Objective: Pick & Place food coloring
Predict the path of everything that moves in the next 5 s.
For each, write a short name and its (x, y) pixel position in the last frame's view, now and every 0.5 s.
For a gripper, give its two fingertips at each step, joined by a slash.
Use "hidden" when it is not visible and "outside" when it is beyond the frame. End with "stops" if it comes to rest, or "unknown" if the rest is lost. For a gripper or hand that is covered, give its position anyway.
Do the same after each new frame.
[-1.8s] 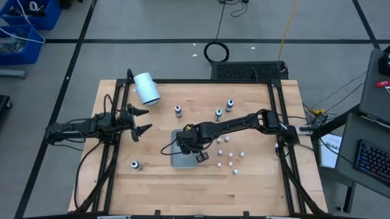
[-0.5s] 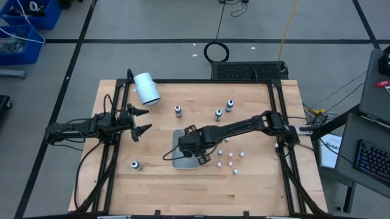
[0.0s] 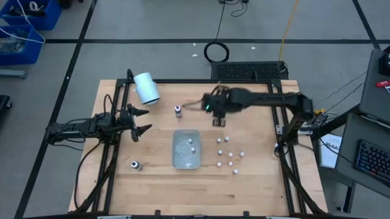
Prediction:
green food coloring bottle: hidden (218, 115) hidden hidden hidden hidden hidden hidden hidden hidden (276, 154)
robot's right gripper: (216, 110)/(217, 104) (218, 111)/(219, 106) (216, 115)/(217, 109) (214, 112)/(215, 106) (216, 113)/(217, 107) (216, 114)/(217, 109) (217, 114)/(217, 109) (219, 114)/(219, 110) (235, 119)/(235, 115) (261, 144)/(264, 140) (272, 152)/(274, 148)

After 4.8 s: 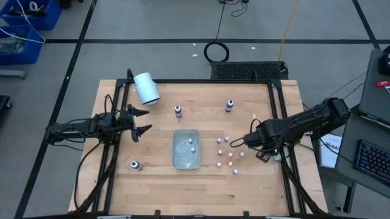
green food coloring bottle: (276, 156) (275, 152) (272, 144) (263, 128) (268, 123) (267, 128) (269, 127) (270, 125) (262, 129) (269, 131) (270, 127)
robot's right gripper: (273, 151)/(275, 147) (276, 149)/(278, 146) (271, 135)/(274, 132) (251, 121)/(254, 118) (267, 119)/(270, 116) (266, 123)/(268, 120) (263, 122)/(266, 119) (264, 119)/(266, 116) (251, 122)/(253, 118) (262, 126)/(265, 123) (264, 120)/(267, 117)

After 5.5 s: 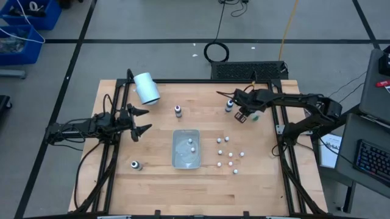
green food coloring bottle: (254, 116) (259, 110) (264, 104) (263, 102) (255, 102) (246, 101) (230, 113) (214, 124) (200, 134) (188, 141) (178, 139)
small dark bottle with white cap: hidden hidden hidden (264, 105) hidden hidden hidden hidden (238, 92) stops
robot's right gripper: (246, 109)/(249, 106) (256, 91)/(259, 88) (259, 81)/(263, 79) (259, 99)/(262, 97) (245, 91)/(248, 89) (233, 84)/(235, 81) (207, 127)/(207, 122) (196, 139)/(195, 135) (197, 146)/(196, 141) (190, 148)/(188, 143) (169, 140)/(168, 135)

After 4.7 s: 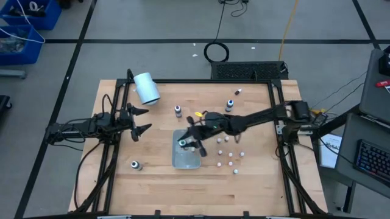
green food coloring bottle: (183, 144) (174, 136) (175, 135) (176, 135) stops
robot's right gripper: (179, 145)/(178, 141) (169, 137)/(168, 133) (170, 135)/(169, 131) (170, 136)/(169, 132) (170, 136)/(169, 129) (173, 134)/(171, 127) (229, 78)/(234, 73) (241, 79)/(246, 77) (235, 88)/(240, 88) (235, 91)/(241, 90) (234, 95)/(240, 95)

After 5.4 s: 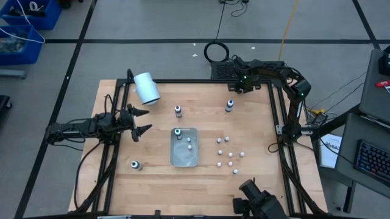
robot's right gripper: (238, 94)/(244, 93) (242, 95)/(248, 94) (240, 92)/(246, 92) (241, 93)/(247, 93) (241, 91)/(247, 89) (244, 88)/(248, 85) (242, 88)/(246, 85) (242, 91)/(245, 88) (240, 90)/(244, 87) stops

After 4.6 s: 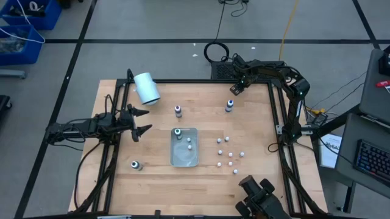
robot's left gripper: (150, 112)/(153, 125) (150, 112)/(153, 125) (149, 109)/(152, 122) (148, 106)/(152, 118) (156, 110)/(158, 123) (178, 117)/(178, 133) (191, 125)/(189, 142) (194, 126)/(192, 143) (195, 132)/(193, 141) (195, 131)/(194, 136) (193, 132)/(193, 135)
robot's right gripper: (240, 90)/(244, 87) (241, 89)/(242, 88) (237, 79)/(238, 78) (208, 112)/(209, 111) (193, 135)/(193, 133) (189, 135)/(189, 133) stops

